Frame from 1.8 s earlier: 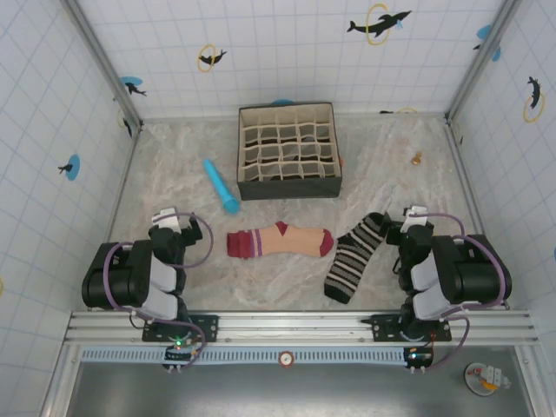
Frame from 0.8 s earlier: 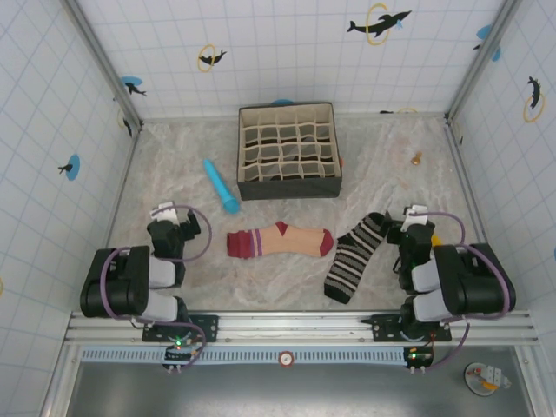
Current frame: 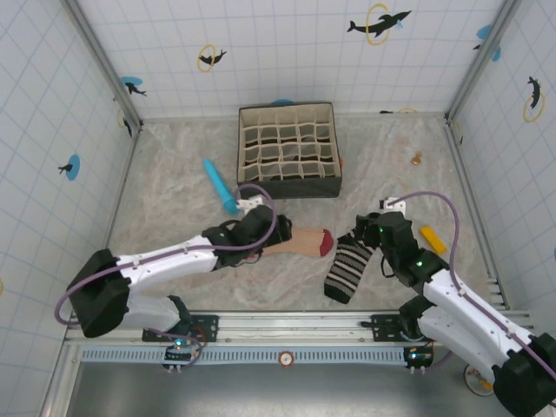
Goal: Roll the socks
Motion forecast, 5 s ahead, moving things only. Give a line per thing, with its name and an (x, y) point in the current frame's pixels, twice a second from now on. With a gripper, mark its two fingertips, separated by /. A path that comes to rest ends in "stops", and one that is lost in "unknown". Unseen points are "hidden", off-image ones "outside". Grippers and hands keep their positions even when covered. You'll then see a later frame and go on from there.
black and white striped socks: (355, 257) (355, 257) (355, 257) (355, 257) (351, 251) (342, 251) (342, 251) (344, 250) (346, 249) stops
robot's left gripper: (264, 230)/(289, 222) (314, 275)/(330, 267) (317, 293)/(332, 282) (328, 295)/(339, 286) (322, 281)/(323, 281) (302, 271)/(302, 270) (308, 278)/(309, 278) (310, 277)/(310, 277) (310, 277)/(311, 277) (297, 267)/(317, 255) (294, 258)/(307, 250)
robot's right gripper: (358, 217)/(390, 219) (367, 231)/(398, 236) (368, 231)/(400, 238) (368, 232)/(399, 238) (354, 239)/(386, 240) (325, 273)/(351, 256) (321, 292)/(335, 276) (315, 295)/(327, 277) (318, 285)/(318, 285) (318, 281)/(318, 281) (320, 276)/(320, 275)

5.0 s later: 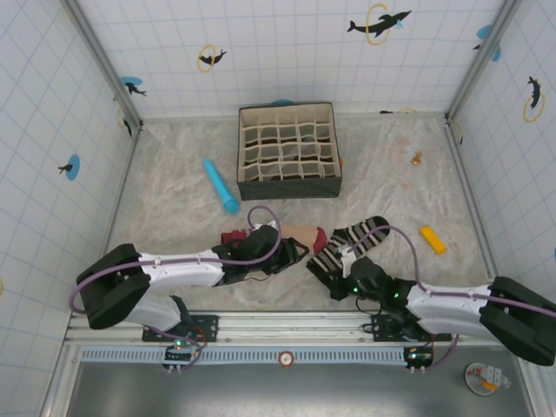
black and white striped socks: (347, 246) (352, 244) (357, 242) (358, 242) (356, 242) (352, 243) (349, 244) (348, 244) (350, 243) (353, 241) (356, 240)
robot's left gripper: (294, 258)/(307, 250) (303, 267)/(315, 262) (314, 265)/(322, 262) (322, 260)/(327, 259) (322, 257)/(322, 257) (310, 261)/(311, 260) (311, 264)/(312, 264) (310, 265)/(311, 264) (305, 265)/(313, 262) (303, 255)/(321, 246) (305, 258)/(319, 251)
robot's right gripper: (320, 276)/(320, 276) (328, 269)/(328, 269) (329, 268)/(329, 268) (329, 267)/(330, 267) (330, 265)/(338, 267) (316, 279)/(332, 266) (317, 281)/(329, 264) (318, 274)/(323, 267) (322, 273)/(322, 272) (328, 266)/(328, 265) (330, 265)/(331, 265)

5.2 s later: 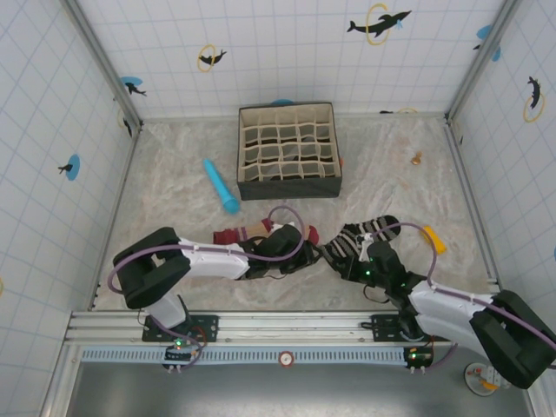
black and white striped socks: (357, 240) (358, 240) (360, 240) (357, 237) (346, 245) (345, 245) (344, 245) (345, 244) (347, 243) (351, 243) (354, 243)
robot's left gripper: (308, 259)/(321, 253) (317, 257)/(327, 252) (325, 255)/(328, 253) (325, 255)/(325, 255) (311, 259)/(312, 259) (308, 261)/(309, 261) (309, 262)/(309, 262) (301, 263)/(313, 258) (305, 255)/(318, 248) (308, 260)/(319, 255) (319, 256)/(327, 252)
robot's right gripper: (333, 263)/(334, 263) (333, 264)/(334, 265) (333, 264)/(334, 264) (334, 261)/(343, 263) (320, 277)/(335, 266) (318, 283)/(329, 267) (315, 274)/(321, 265) (320, 270)/(321, 269) (324, 266)/(325, 266) (328, 262)/(329, 263) (331, 262)/(332, 262)

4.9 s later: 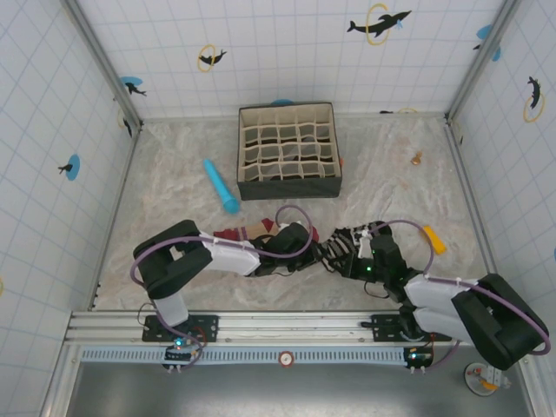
black and white striped socks: (353, 243) (357, 244) (342, 246) (337, 248) (337, 248) (340, 246) (345, 243) (349, 242) (352, 241) (355, 241) (357, 241)
robot's left gripper: (316, 257)/(326, 253) (324, 253)/(324, 253) (311, 257)/(312, 256) (303, 261)/(304, 261) (303, 262)/(304, 261) (298, 265)/(308, 259) (298, 254)/(312, 246) (301, 256)/(313, 249) (311, 254)/(322, 248) (320, 250)/(328, 245) (324, 246)/(331, 242)
robot's right gripper: (331, 262)/(331, 263) (331, 260)/(336, 261) (319, 273)/(333, 263) (315, 284)/(327, 266) (307, 278)/(317, 261) (312, 269)/(312, 269) (323, 263)/(324, 262) (328, 259)/(329, 259) (333, 258)/(334, 258) (336, 255)/(337, 255) (337, 254)/(338, 255)

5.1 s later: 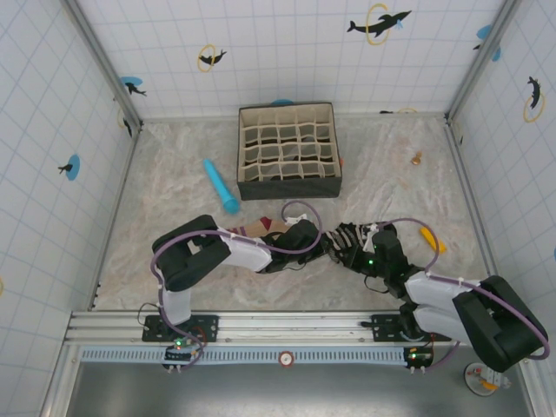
black and white striped socks: (357, 241) (353, 240) (333, 242) (333, 244) (334, 245) (334, 244) (338, 240) (342, 241) (345, 242) (349, 242) (355, 242)
beige and maroon socks: (265, 235) (262, 235) (248, 235) stops
robot's left gripper: (325, 246)/(331, 242) (325, 245)/(326, 244) (300, 251)/(301, 250) (303, 257)/(304, 256) (304, 258)/(305, 257) (302, 258)/(304, 258) (296, 255)/(309, 247) (299, 253)/(311, 245) (307, 254)/(317, 249) (315, 252)/(324, 248) (325, 246)/(325, 246)
robot's right gripper: (338, 254)/(338, 254) (335, 253)/(344, 256) (317, 267)/(334, 254) (309, 281)/(324, 259) (311, 273)/(321, 257) (315, 266)/(315, 266) (317, 261)/(318, 260) (323, 260)/(324, 260) (327, 260)/(328, 260) stops

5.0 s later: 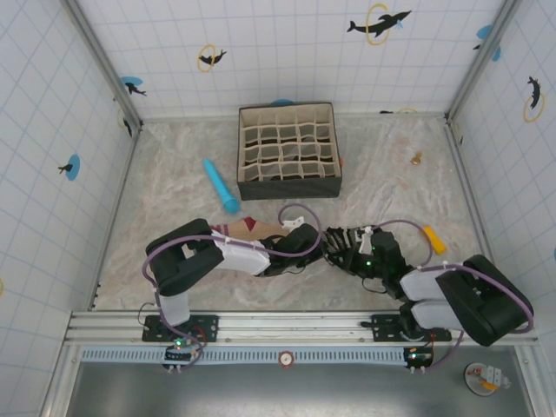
black and white striped socks: (355, 242) (343, 240) (336, 242) (337, 242) (338, 242) (341, 242) (345, 242) (349, 244) (350, 245) (352, 247) (355, 249)
robot's left gripper: (325, 247)/(325, 246) (311, 243)/(312, 243) (308, 246)/(309, 245) (310, 248)/(311, 247) (311, 251)/(312, 250) (311, 249)/(312, 249) (308, 250)/(320, 243) (308, 247)/(319, 241) (316, 247)/(327, 241) (326, 244)/(330, 242) (330, 243)/(331, 243)
robot's right gripper: (329, 257)/(330, 257) (332, 253)/(347, 253) (313, 274)/(329, 257) (314, 268)/(328, 250) (311, 265)/(323, 249) (315, 254)/(316, 253) (326, 252)/(328, 251) (329, 250)/(331, 250) (331, 252)/(333, 253) (332, 251)/(333, 252) (331, 254)/(343, 256)

